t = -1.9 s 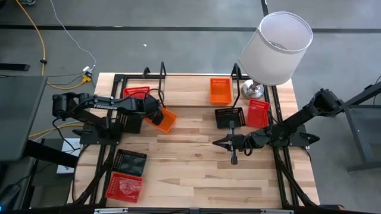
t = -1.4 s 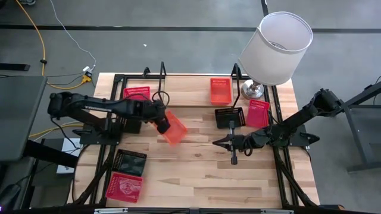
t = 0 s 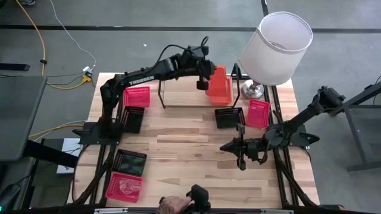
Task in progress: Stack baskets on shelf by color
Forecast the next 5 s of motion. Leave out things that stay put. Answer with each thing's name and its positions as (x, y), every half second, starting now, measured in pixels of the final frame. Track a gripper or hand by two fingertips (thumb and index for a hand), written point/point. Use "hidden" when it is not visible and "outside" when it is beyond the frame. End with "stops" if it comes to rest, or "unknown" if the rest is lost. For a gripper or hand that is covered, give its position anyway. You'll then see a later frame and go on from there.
orange plastic basket: (217, 81) (219, 86) (218, 89) (216, 91) (214, 93) (214, 93) (214, 93) (214, 93) (214, 93) (214, 93) (217, 96)
tattooed human hand: (183, 203)/(191, 198) (187, 200)/(197, 194) (187, 200)/(197, 196) (187, 201)/(197, 198) (190, 200)/(200, 201) (189, 199)/(199, 198) (188, 198)/(200, 196) (184, 199)/(196, 196) (166, 203)/(175, 198) (167, 206)/(175, 203) outside
robot's left gripper: (216, 68)/(216, 68) (221, 73)/(221, 74) (220, 74)/(220, 74) (218, 77)/(218, 77) (217, 81)/(217, 81) (217, 80)/(217, 81) (217, 80)/(217, 80) (219, 72)/(216, 79) (199, 81)/(198, 81) (195, 89)/(195, 89) (202, 100)/(202, 100)
robot's right gripper: (221, 149)/(221, 149) (224, 142)/(224, 142) (224, 142)/(224, 142) (224, 142)/(224, 142) (224, 142)/(224, 142) (224, 142)/(224, 142) (224, 142)/(224, 142) (223, 141)/(223, 141) (221, 137)/(221, 137) stops

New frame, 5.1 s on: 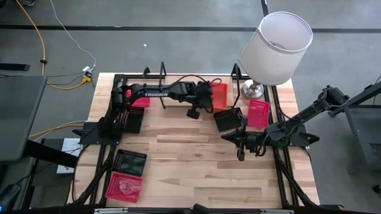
orange plastic basket: (217, 96) (221, 97) (221, 97) (221, 97) (221, 97) (222, 92) stops
orange plastic basket: (217, 97) (221, 98) (221, 98) (221, 98) (221, 98) (222, 93) stops
robot's left gripper: (204, 102)/(204, 102) (209, 94)/(209, 94) (220, 123)/(220, 123) (220, 115)/(220, 115) (218, 115)/(218, 115) (216, 105)/(216, 105) (219, 114)/(219, 114) (206, 92)/(206, 92) (209, 99)/(209, 99) (212, 102)/(212, 102) (210, 115)/(210, 115)

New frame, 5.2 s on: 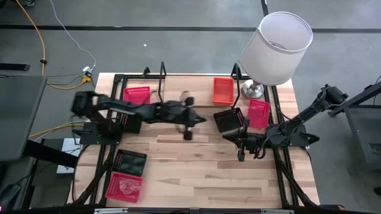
black plastic basket: (229, 120) (229, 120) (229, 120) (229, 120) (229, 120) (229, 120) (227, 122) (215, 127) (200, 123) (199, 105) (200, 92)
robot's left gripper: (206, 120)/(206, 120) (169, 124)/(169, 124) (171, 126)/(171, 128) (172, 123)/(172, 125) (172, 123)/(172, 124) (173, 125)/(173, 125) (173, 125)/(173, 125) (172, 124)/(172, 124) (171, 129)/(171, 129) stops
robot's right gripper: (223, 136)/(223, 136) (220, 136)/(220, 136) (219, 132)/(219, 132) (219, 138)/(218, 134) (212, 126)/(216, 120) (213, 126)/(219, 122) (215, 125)/(219, 122) (207, 148)/(207, 148) (196, 133)/(196, 133) (194, 111)/(194, 111) (197, 105)/(197, 105)

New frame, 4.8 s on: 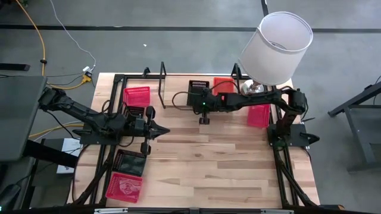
robot's left gripper: (170, 130)/(170, 130) (170, 130)/(170, 130) (170, 130)/(170, 131) (170, 131)/(170, 131) (170, 131)/(170, 131) (170, 132)/(170, 132) (171, 132)/(171, 132) (162, 112)/(165, 117) (158, 131)/(161, 137) (137, 130)/(137, 137) (133, 129)/(132, 136)
robot's right gripper: (196, 107)/(196, 107) (198, 103)/(198, 103) (198, 105)/(198, 105) (199, 105)/(199, 101) (201, 105)/(201, 100) (208, 140)/(207, 134) (209, 138)/(208, 131) stops

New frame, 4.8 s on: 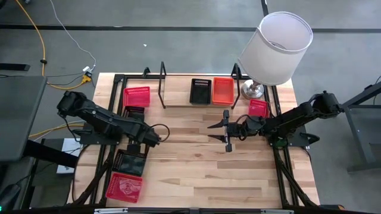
black plastic basket: (132, 119) (132, 120) (136, 120) (155, 121) (186, 116) (195, 97) (198, 88) (199, 88) (199, 89) stops
robot's left gripper: (137, 130)/(136, 137) (134, 129)/(134, 136) (133, 136)/(133, 137) (153, 138)/(153, 138) (179, 129)/(179, 129) (191, 109)/(191, 109) (197, 99)/(197, 99) (198, 100)/(198, 100) (198, 100)/(198, 101) (197, 94)/(197, 100) (190, 93)/(190, 100)
robot's right gripper: (208, 135)/(207, 129) (208, 135)/(207, 129) (208, 135)/(207, 129) (208, 135)/(207, 129) (208, 136)/(208, 129) (213, 136)/(214, 129) stops

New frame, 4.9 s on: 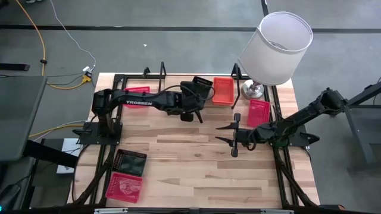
black plastic basket: (129, 163) (129, 163) (129, 163) (129, 163) (129, 163) (129, 163) (129, 163) (129, 162) (130, 160) (145, 147) (183, 115)
robot's left gripper: (192, 93)/(192, 100) (181, 91)/(181, 91) (185, 97)/(185, 97) (190, 101)/(190, 101) (188, 99)/(188, 99) (183, 117)/(183, 117) (157, 149)/(157, 150) (139, 156)/(138, 163) (134, 150)/(133, 158) (138, 141)/(138, 141) (175, 106)/(175, 106)

